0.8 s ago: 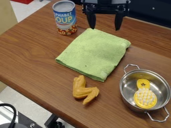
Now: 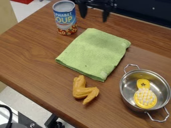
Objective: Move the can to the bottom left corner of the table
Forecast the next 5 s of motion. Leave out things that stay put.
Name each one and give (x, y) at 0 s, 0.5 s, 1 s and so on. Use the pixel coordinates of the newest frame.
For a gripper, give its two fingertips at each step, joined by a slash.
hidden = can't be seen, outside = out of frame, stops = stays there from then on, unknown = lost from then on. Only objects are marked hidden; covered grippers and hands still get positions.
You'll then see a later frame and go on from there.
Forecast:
alphabet soup can: (65, 18) (65, 18) (65, 18) (65, 18) (65, 18) (62, 22) (57, 27) (53, 33) (45, 39) (32, 48) (28, 53)
black robot gripper: (83, 18)/(104, 22) outside outside outside (65, 1)/(78, 6) (62, 5)/(75, 10) (57, 11)/(71, 17) (52, 18)/(66, 24) (44, 24)/(58, 32) (32, 32)/(46, 41) (28, 38)/(41, 47)

